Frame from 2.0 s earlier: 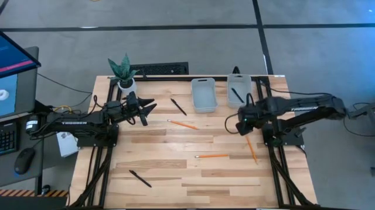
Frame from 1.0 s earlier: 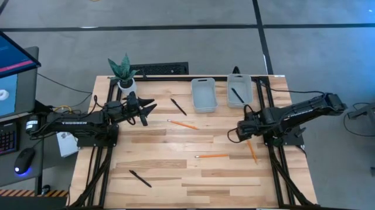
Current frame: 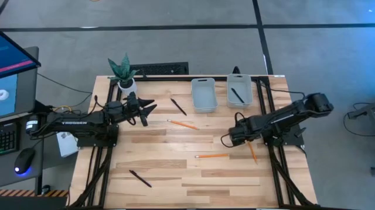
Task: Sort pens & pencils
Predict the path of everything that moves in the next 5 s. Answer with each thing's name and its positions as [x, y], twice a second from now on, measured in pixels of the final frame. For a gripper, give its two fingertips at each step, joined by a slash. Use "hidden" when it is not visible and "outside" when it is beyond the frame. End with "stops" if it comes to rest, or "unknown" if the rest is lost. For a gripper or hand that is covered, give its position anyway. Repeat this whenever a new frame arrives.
orange pencil: [252, 150] [252, 150] [252, 150] [251, 150] [249, 150] [248, 151] [247, 152] [246, 153] [246, 153] [246, 153] [241, 152]
robot's right gripper: [242, 141]/[250, 138] [242, 142]/[250, 139] [239, 144]/[247, 141] [238, 145]/[244, 142] [240, 144]/[243, 143] [239, 144]/[242, 143] [239, 144]/[242, 143] [240, 144]/[241, 143] [240, 144]/[241, 143] [239, 144]/[240, 143] [234, 144]/[236, 143]

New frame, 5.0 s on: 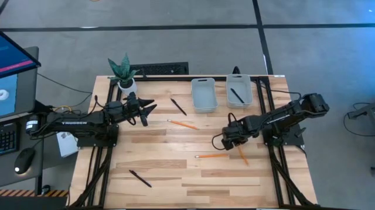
orange pencil: [241, 152] [231, 145] [216, 130] [207, 108] [208, 89] hidden hidden hidden hidden hidden [209, 100]
robot's left gripper: [155, 100]/[157, 104] [155, 100]/[157, 104] [155, 100]/[157, 104] [154, 99]/[156, 103] [149, 94]/[153, 97] stops
robot's right gripper: [234, 144]/[236, 143] [225, 137]/[226, 136] [209, 121]/[210, 121] [201, 98]/[203, 97] [205, 76]/[206, 75] [203, 82]/[204, 81] [202, 92]/[203, 91] stops

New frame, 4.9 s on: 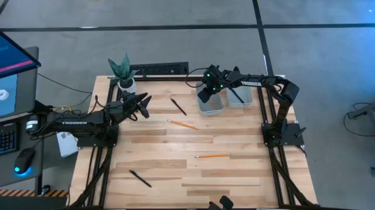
robot's right gripper: [202, 94]/[204, 92] [202, 93]/[205, 91] [207, 86]/[211, 84] [211, 82]/[216, 80] [212, 80]/[217, 78] [204, 79]/[209, 76] [197, 91]/[199, 87] [195, 115]/[196, 109] [205, 139]/[205, 133] [208, 153]/[208, 148] [211, 158]/[210, 154]

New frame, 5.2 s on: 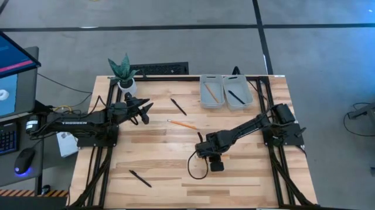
orange pencil: [212, 156] [212, 156] [212, 156] [212, 155] [211, 154] [211, 152] [208, 148] [202, 135] [198, 114] [205, 89] [213, 79]
robot's right gripper: [212, 160]/[211, 155] [210, 156]/[210, 151] [210, 155]/[210, 151] [209, 155]/[209, 152] [209, 155]/[209, 152] [209, 154]/[209, 152] [208, 150]/[208, 147] [199, 138]/[199, 136] [191, 114]/[192, 112] [200, 87]/[201, 85] [209, 76]/[211, 74]

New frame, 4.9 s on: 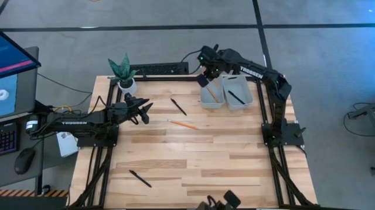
orange pencil: [213, 79] [212, 79] [215, 87] [214, 89] [212, 90] [213, 92] [214, 94] [215, 96] [214, 94] stops
robot's right gripper: [208, 77]/[209, 76] [207, 75]/[209, 74] [211, 85]/[212, 83] [210, 88]/[212, 86] [207, 86]/[208, 85] [206, 88]/[208, 86] [211, 93]/[212, 92] stops

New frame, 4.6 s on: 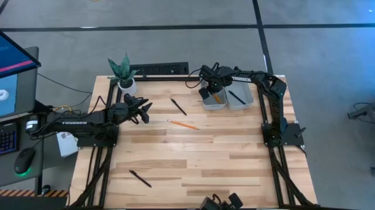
robot's right gripper: [211, 92]/[213, 91] [211, 92]/[213, 91] [209, 91]/[211, 90] [208, 93]/[210, 91] [208, 92]/[210, 91] [207, 93]/[211, 91] [207, 90]/[213, 86] [207, 89]/[213, 85] [199, 81]/[205, 76] [186, 90]/[190, 82] [174, 100]/[177, 91]

